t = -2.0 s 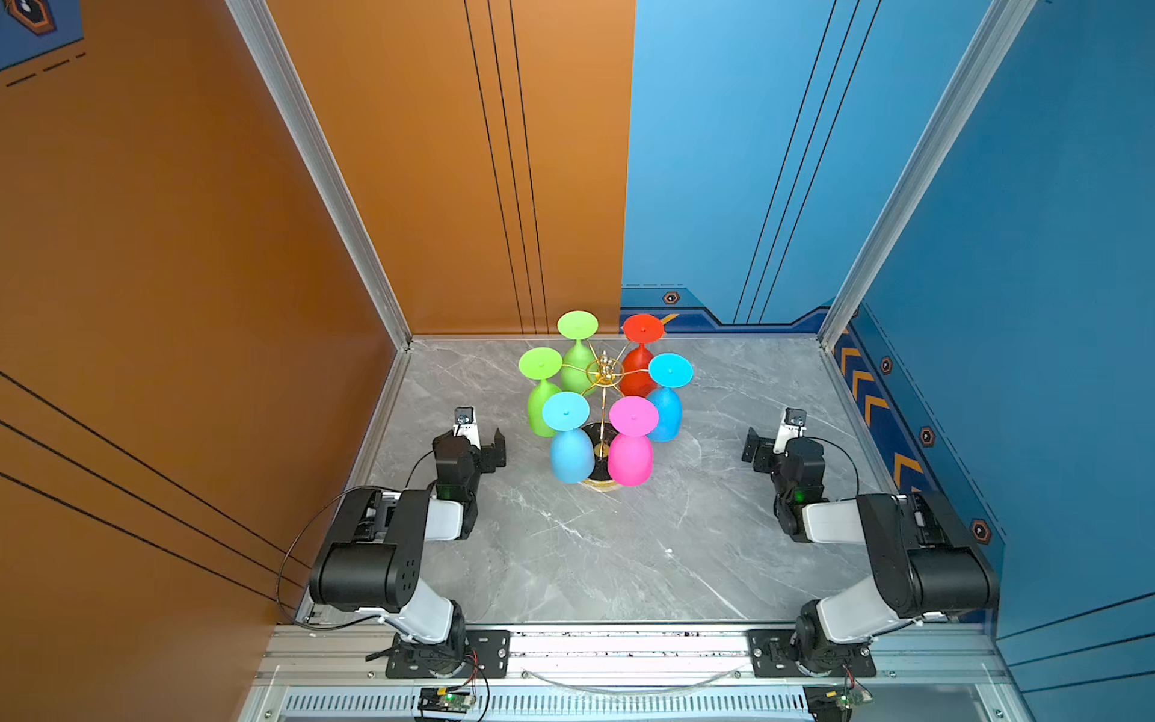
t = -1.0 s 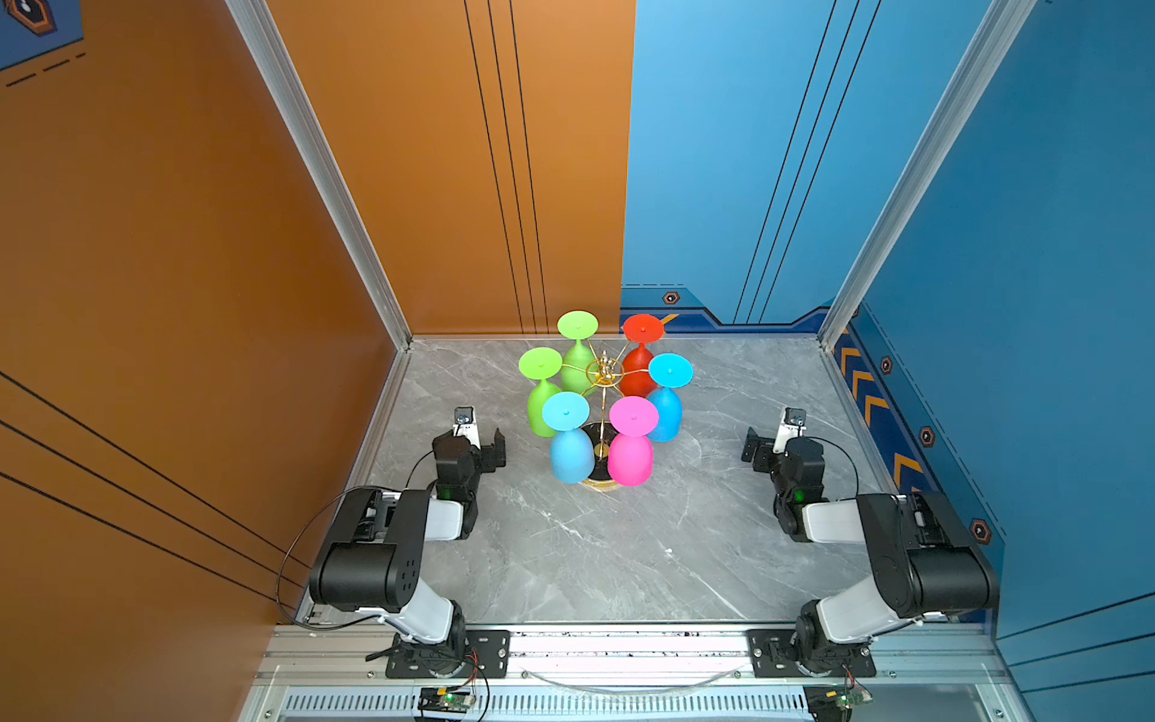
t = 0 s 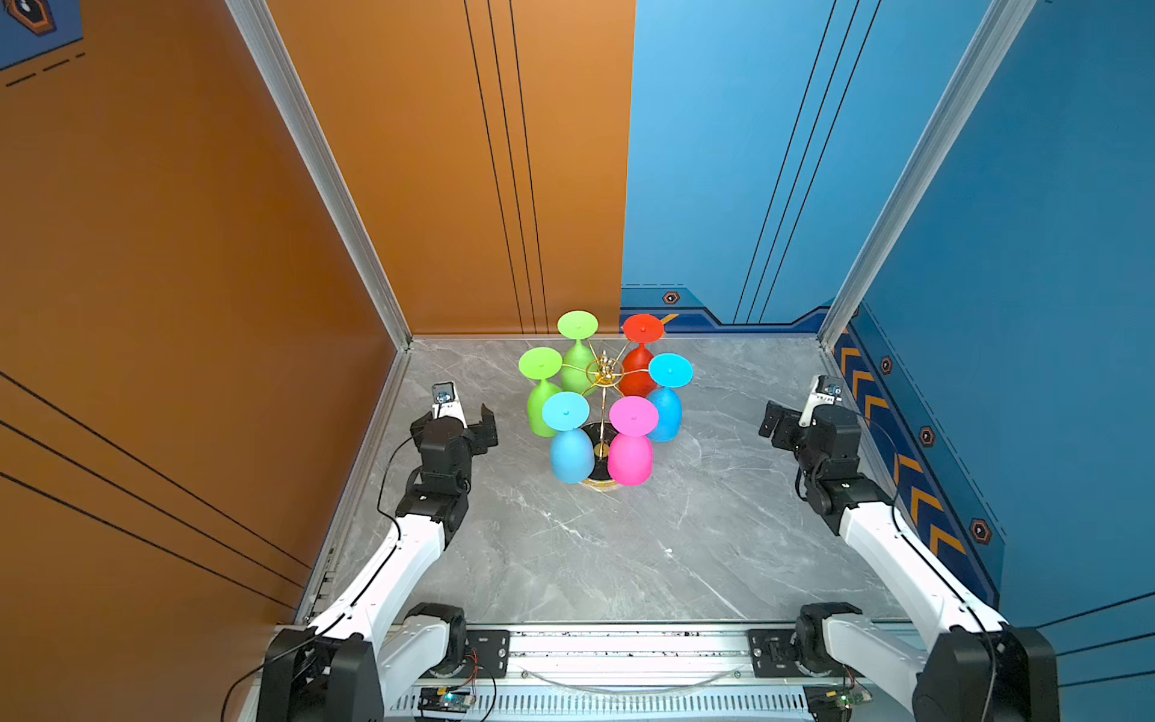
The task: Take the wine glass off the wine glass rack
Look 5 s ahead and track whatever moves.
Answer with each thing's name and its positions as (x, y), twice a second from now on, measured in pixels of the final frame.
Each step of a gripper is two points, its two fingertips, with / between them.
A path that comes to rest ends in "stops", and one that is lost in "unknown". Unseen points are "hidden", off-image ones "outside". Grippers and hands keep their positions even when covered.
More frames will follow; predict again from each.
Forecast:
pink wine glass: (632, 446) (632, 446) (632, 446) (632, 446) (632, 446) (632, 445) (634, 438) (634, 432) (629, 424) (626, 417) (624, 415)
robot's left gripper: (433, 414)/(483, 408) (437, 432)/(488, 425) (451, 445)/(502, 448) (453, 449)/(502, 451) (451, 448)/(499, 448) stops
robot's right gripper: (770, 404)/(818, 416) (736, 409)/(770, 417) (689, 420)/(707, 426) (660, 418)/(671, 423) (649, 412)/(656, 417) (648, 410)/(651, 413) (648, 411)/(650, 412) (648, 407)/(648, 407) (647, 400)/(647, 400) (644, 392)/(644, 393) (642, 389)/(642, 390)

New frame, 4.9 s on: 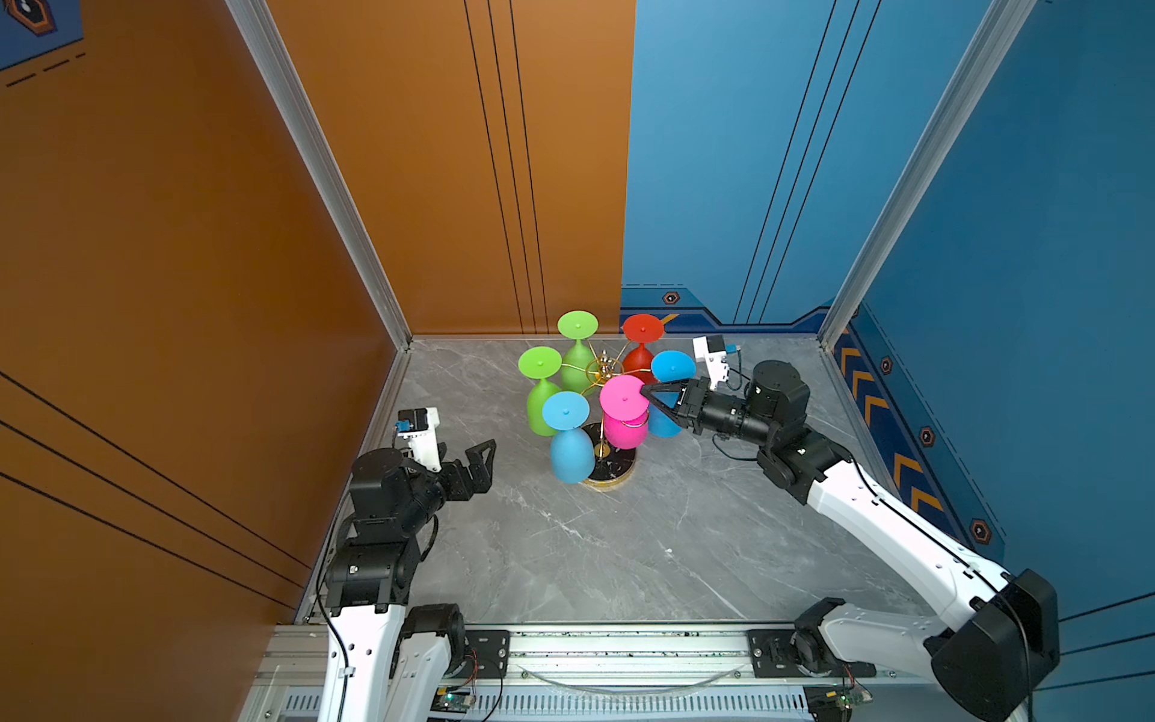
pink wine glass: (624, 415) (624, 413) (624, 426) (637, 436) (653, 453) (656, 471) (641, 489) (639, 491) (639, 494) (640, 487) (646, 501)
robot's left gripper: (447, 446)/(494, 443) (447, 447)/(493, 444) (447, 446)/(493, 443) (447, 446)/(493, 443) (461, 453)/(503, 454) (505, 481)/(529, 489) (541, 503)/(555, 513) (609, 511)/(619, 524) (622, 501)/(626, 506) (629, 505)/(630, 506) (652, 533)/(653, 534)
robot's right gripper: (642, 390)/(642, 390) (639, 388)/(640, 388) (632, 400)/(633, 400) (635, 424)/(636, 424) (660, 442)/(661, 442) (667, 463)/(668, 463) (653, 486)/(654, 485) (651, 487)/(651, 487) (651, 489)/(652, 488) (656, 491)/(657, 491) (678, 491)/(689, 480)

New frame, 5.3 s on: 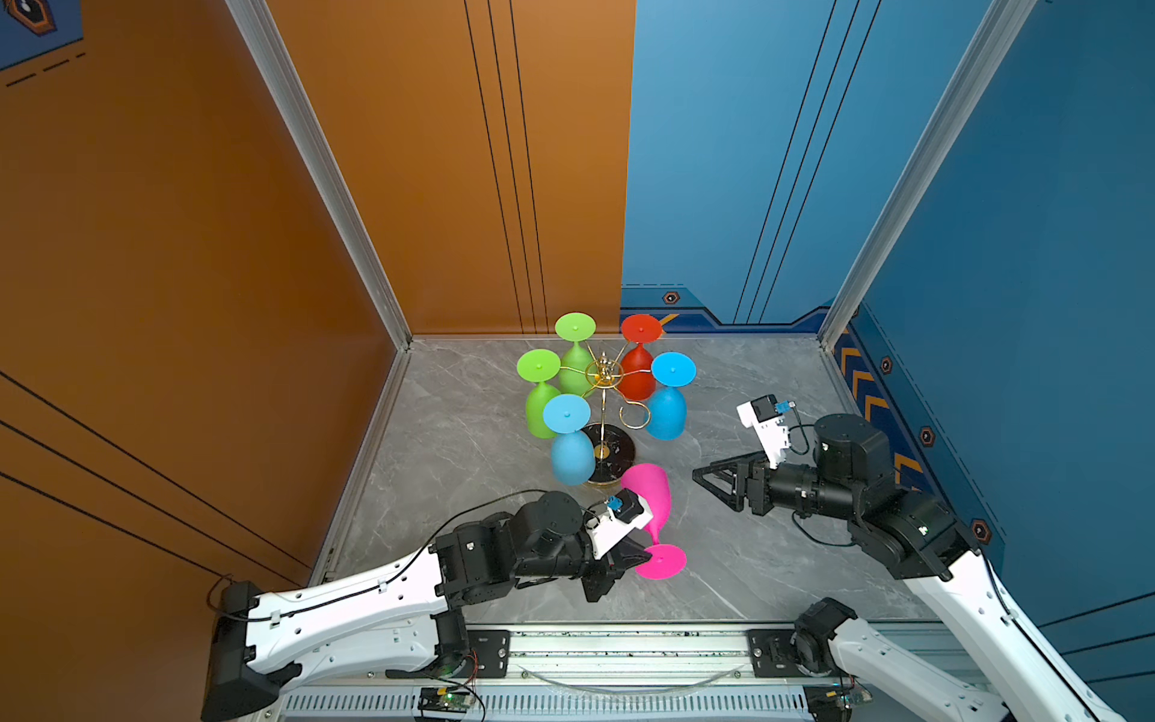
pink wine glass: (650, 513) (653, 507) (657, 501) (662, 493) (665, 491) (667, 492) (669, 493) (678, 492) (705, 482) (729, 462) (733, 427)
robot's left gripper: (648, 555)/(649, 557) (645, 572)/(645, 574) (631, 559)/(631, 560) (630, 543)/(630, 544) (628, 539)/(627, 540) (629, 536)/(628, 536) (630, 533)/(624, 538) (635, 533)/(626, 553) (598, 502)/(617, 542) (525, 465)/(566, 496) (489, 456)/(539, 478)
robot's right gripper: (693, 475)/(710, 468) (694, 461)/(715, 460) (690, 448)/(709, 449) (692, 459)/(707, 459) (696, 466)/(705, 466) (698, 469)/(702, 468) (701, 472)/(701, 472) (710, 471)/(711, 471) (737, 464)/(738, 464) (759, 451)/(760, 451) (762, 420)/(763, 420)

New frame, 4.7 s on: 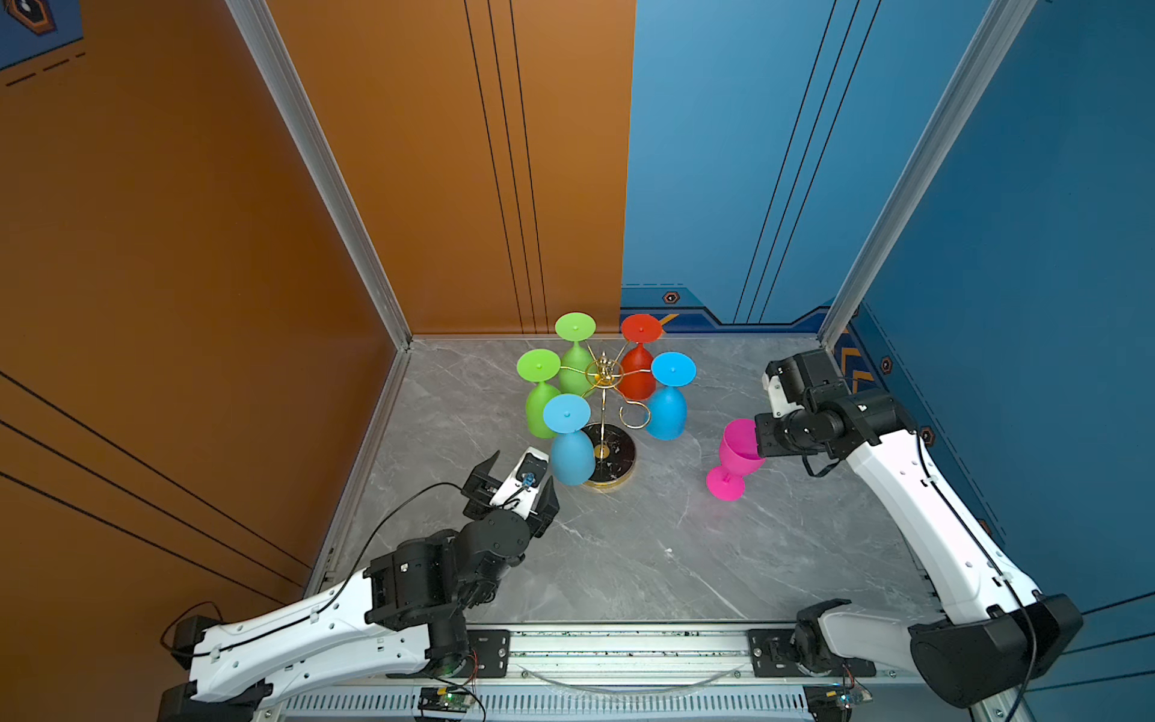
pink wine glass: (738, 453) (729, 410) (714, 375) (693, 363) (681, 363) stops
robot's left gripper: (502, 454)/(550, 479) (480, 461)/(531, 480) (471, 465)/(525, 483) (470, 465)/(525, 484) (468, 466)/(523, 484) (466, 466)/(522, 484) (466, 466)/(521, 484) (465, 466)/(520, 484) (464, 466)/(519, 483) (462, 466)/(517, 481) (454, 464)/(509, 474)
robot's right gripper: (767, 439)/(768, 439) (757, 401)/(758, 401) (739, 359)/(740, 359) (715, 345)/(716, 345) (701, 347)/(702, 347) (697, 351)/(700, 351) (690, 352)/(707, 350) (685, 341)/(717, 338) (723, 312)/(761, 312) (742, 343)/(781, 345) (730, 373)/(756, 380)

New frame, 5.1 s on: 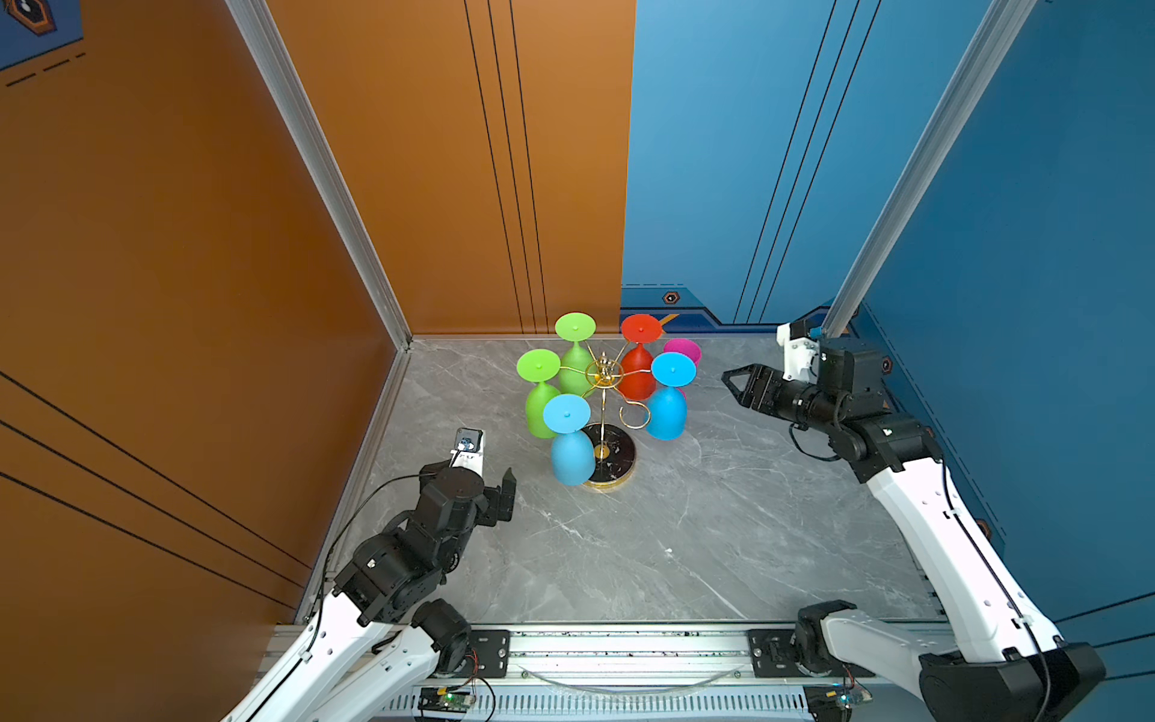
robot's right gripper: (724, 376)/(748, 384) (700, 370)/(715, 379) (688, 368)/(698, 376) (685, 366)/(691, 372) (685, 366)/(687, 368) (681, 364)/(682, 364) (677, 365)/(678, 366) (672, 363)/(673, 364) stops

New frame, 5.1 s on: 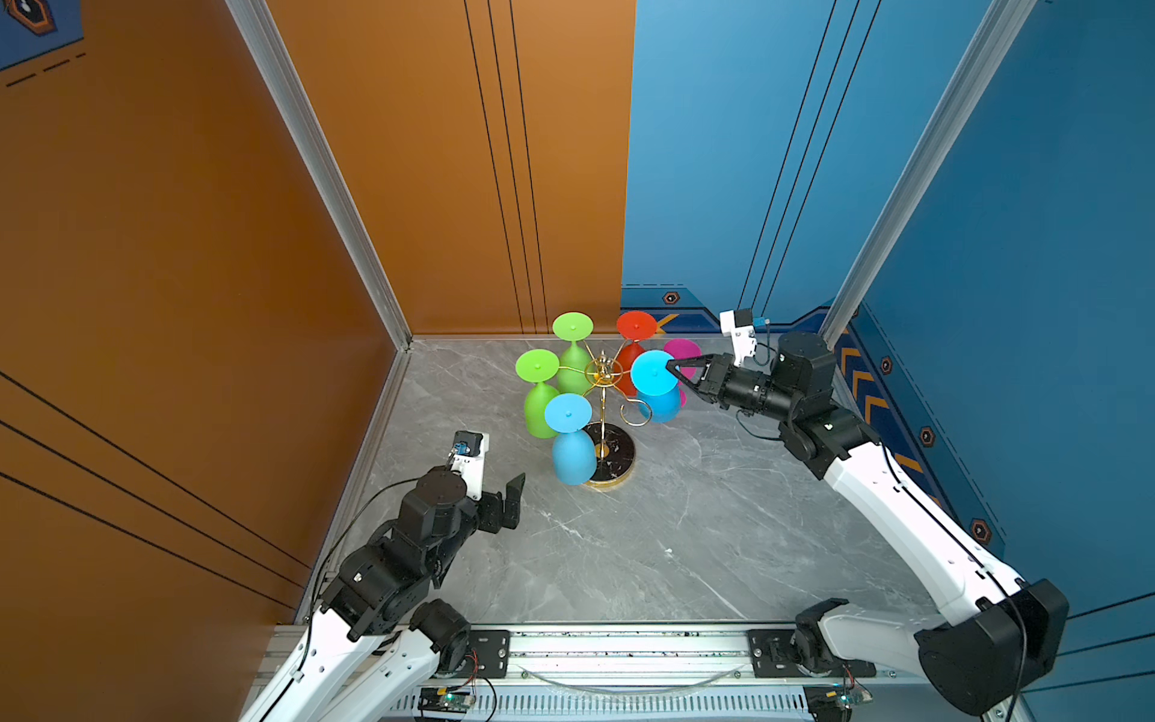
blue wine glass: (659, 388) (662, 404) (675, 433) (661, 474) (648, 499) (641, 500) stops
robot's left gripper: (471, 465)/(523, 477) (483, 464)/(533, 476) (527, 476)/(566, 493) (573, 479)/(593, 491) (611, 499)/(621, 512) (630, 519)/(637, 529) (635, 523)/(638, 526) (637, 525)/(638, 527) (643, 531)/(643, 532) (649, 543)/(650, 545) (633, 553)/(634, 555)
robot's right gripper: (668, 365)/(669, 365) (674, 381)/(674, 382) (688, 421)/(688, 421) (677, 466)/(678, 466) (656, 494)/(657, 493) (651, 496)/(651, 495) (650, 497)/(651, 496) (653, 500)/(653, 498) (660, 507)/(663, 498) (678, 494)/(689, 479) (691, 459)/(707, 455)

